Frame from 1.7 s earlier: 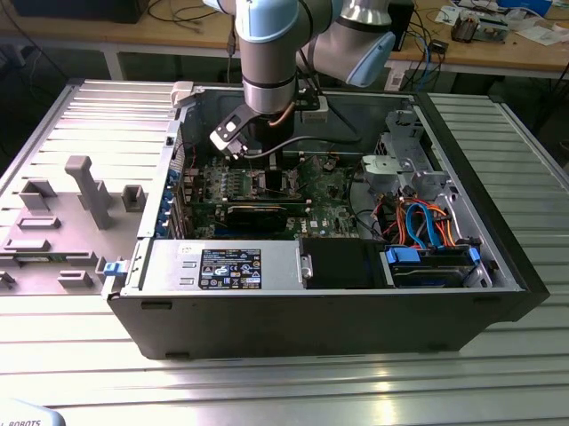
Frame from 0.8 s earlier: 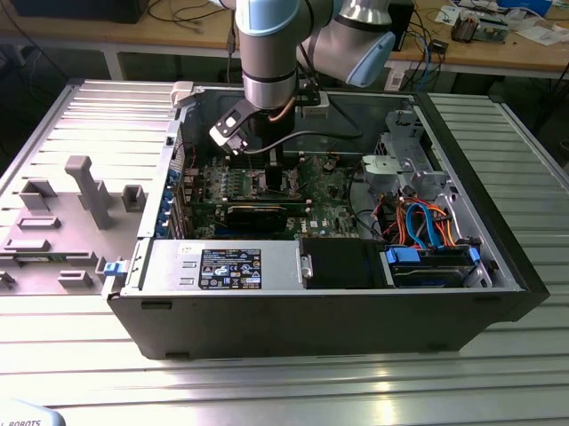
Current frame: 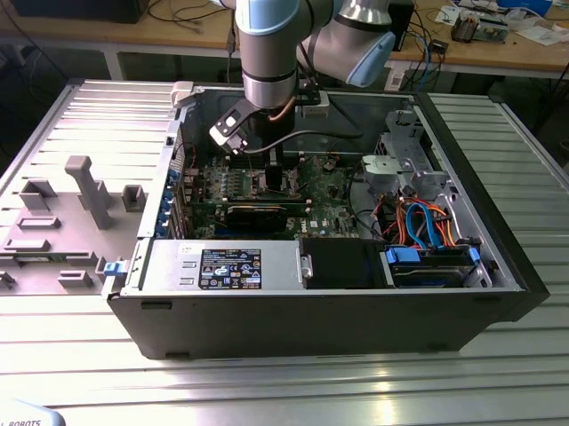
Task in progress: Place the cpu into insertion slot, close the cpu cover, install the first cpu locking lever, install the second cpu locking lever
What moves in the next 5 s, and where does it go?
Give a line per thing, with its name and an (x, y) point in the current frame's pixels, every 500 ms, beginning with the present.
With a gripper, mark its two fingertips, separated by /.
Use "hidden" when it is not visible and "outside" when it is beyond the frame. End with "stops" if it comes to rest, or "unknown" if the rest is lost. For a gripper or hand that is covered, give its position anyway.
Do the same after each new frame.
gripper: (274, 191)/(273, 172) (274, 190)/(273, 171) (275, 184)/(274, 169) (274, 180)/(273, 174) (273, 177)/(273, 177) stops

